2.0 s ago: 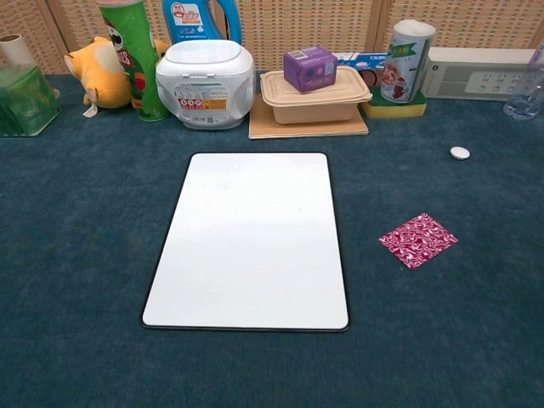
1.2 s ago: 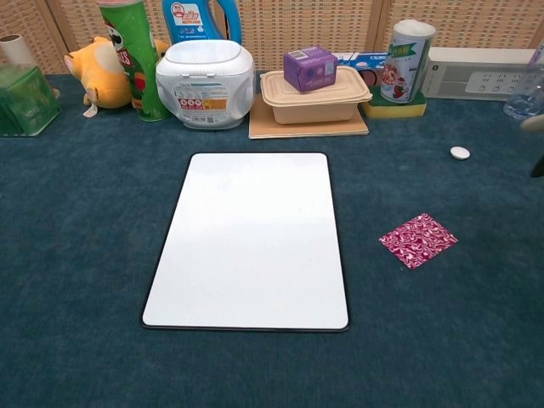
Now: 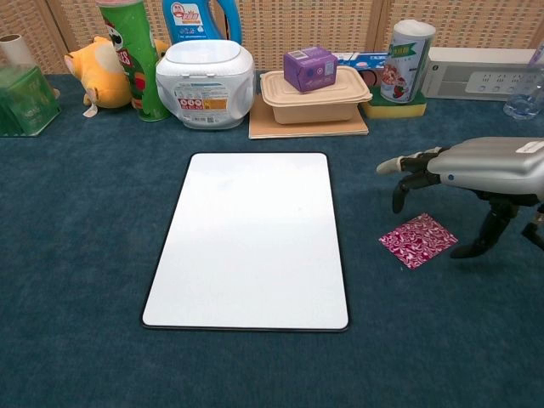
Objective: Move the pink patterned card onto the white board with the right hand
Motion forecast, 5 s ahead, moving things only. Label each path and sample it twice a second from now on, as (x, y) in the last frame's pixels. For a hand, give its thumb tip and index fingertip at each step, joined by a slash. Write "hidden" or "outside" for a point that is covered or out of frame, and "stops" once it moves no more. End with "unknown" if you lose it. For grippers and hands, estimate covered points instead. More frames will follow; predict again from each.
pink patterned card: (418, 241) (418, 241) (418, 241) (418, 241) (421, 244) (425, 247) (427, 249) (421, 239) (378, 222) (305, 212) (275, 216)
right robot hand: (453, 255)/(396, 211) (450, 254)/(396, 213) (446, 255)/(395, 215) (446, 256)/(395, 216) (448, 259)/(402, 222) (449, 261)/(409, 228) (448, 263)/(412, 231) (440, 252)/(407, 220) (396, 235)/(367, 205) (322, 226)/(299, 195) (291, 226)/(271, 181)

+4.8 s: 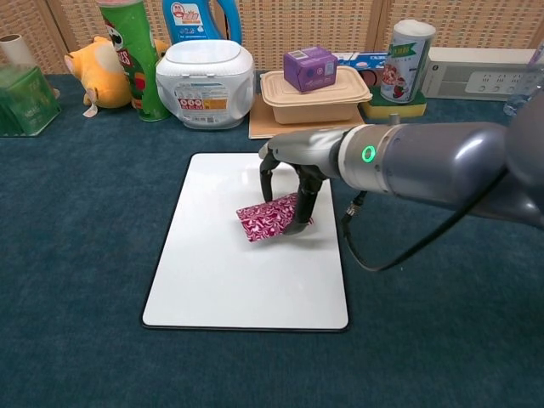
small round white magnet: hidden hidden (460, 153) (460, 153) (460, 153) (460, 153) (460, 153) (460, 153) (460, 153) (453, 154) (425, 150)
right robot hand: (286, 231)/(269, 200) (300, 219)/(276, 152) (373, 173)/(352, 126) (433, 156)/(417, 124) (453, 167)/(440, 139) (456, 161)/(447, 141) (462, 161)/(455, 142) (458, 161)/(451, 145) (458, 161)/(453, 147) (452, 164)/(448, 148) (424, 160)/(418, 142)

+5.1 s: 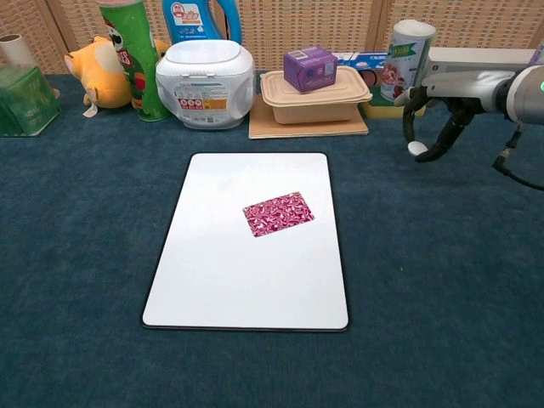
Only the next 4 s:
small round white magnet: (418, 149) (355, 186) (313, 193) (282, 194) (276, 203) (274, 206) (269, 208) stops
right robot hand: (417, 159)/(411, 141) (355, 197)/(347, 178) (312, 204)/(305, 184) (281, 205)/(277, 185) (274, 214)/(270, 194) (272, 216)/(269, 196) (267, 215)/(251, 180) (289, 187)/(265, 137) (357, 151)/(316, 75)

